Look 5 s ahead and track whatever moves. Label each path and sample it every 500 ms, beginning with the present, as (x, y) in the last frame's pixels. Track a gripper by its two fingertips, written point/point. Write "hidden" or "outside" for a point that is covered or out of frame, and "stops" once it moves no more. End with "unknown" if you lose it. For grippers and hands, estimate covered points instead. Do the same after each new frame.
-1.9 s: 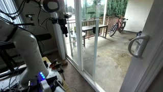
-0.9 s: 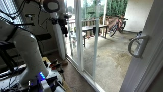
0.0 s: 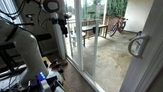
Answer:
gripper: (66, 37)/(64, 35) (66, 37)/(64, 35) (66, 37)/(64, 35) (67, 37)/(64, 34) (70, 36)/(68, 33) (84, 42)/(81, 36) (95, 48)/(90, 40) (95, 48)/(90, 40) (95, 48)/(90, 40) (95, 48)/(90, 40) (99, 45)/(93, 38)

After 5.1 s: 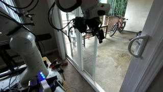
gripper: (100, 43)/(94, 37) (102, 41)/(97, 36) (110, 41)/(104, 37) (118, 42)/(110, 38) (119, 42)/(111, 39) (119, 42)/(111, 39) (119, 42)/(111, 39) (125, 39)/(115, 37) (129, 42)/(119, 40) (130, 42)/(120, 40) (131, 44)/(120, 42)

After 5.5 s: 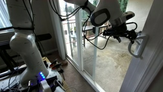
gripper: (132, 43)/(120, 42) (136, 43)/(124, 42) (135, 43)/(123, 42) (138, 48)/(125, 46) (133, 46)/(122, 45) (131, 47)/(119, 45) (121, 46)/(111, 44) (127, 46)/(116, 44) (137, 43)/(123, 42) (136, 48)/(123, 47) (137, 47)/(124, 46)

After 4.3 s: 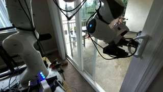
gripper: (135, 47)/(123, 46) (137, 47)/(124, 46) (137, 47)/(124, 46) (137, 47)/(124, 46) (136, 47)/(123, 46) (133, 45)/(122, 44) (133, 45)/(122, 44) (132, 47)/(121, 45) (123, 49)/(113, 48) (121, 49)/(111, 48) (123, 48)/(113, 47)

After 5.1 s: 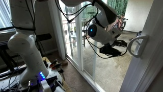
gripper: (124, 47)/(114, 46) (129, 46)/(118, 44) (120, 51)/(110, 49) (119, 52)/(108, 50) (126, 50)/(114, 48) (129, 43)/(117, 42) (133, 45)/(121, 43) (135, 47)/(122, 45) (132, 45)/(120, 44) (128, 47)/(116, 46) (113, 39)/(104, 39)

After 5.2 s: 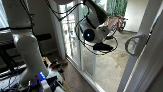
gripper: (110, 39)/(101, 39) (112, 46)/(103, 45) (122, 47)/(111, 44) (131, 44)/(120, 41) (129, 49)/(118, 45) (128, 49)/(118, 46) (124, 49)/(114, 47) (114, 45)/(105, 44) (117, 51)/(107, 49) (123, 48)/(113, 45) (126, 45)/(115, 42)

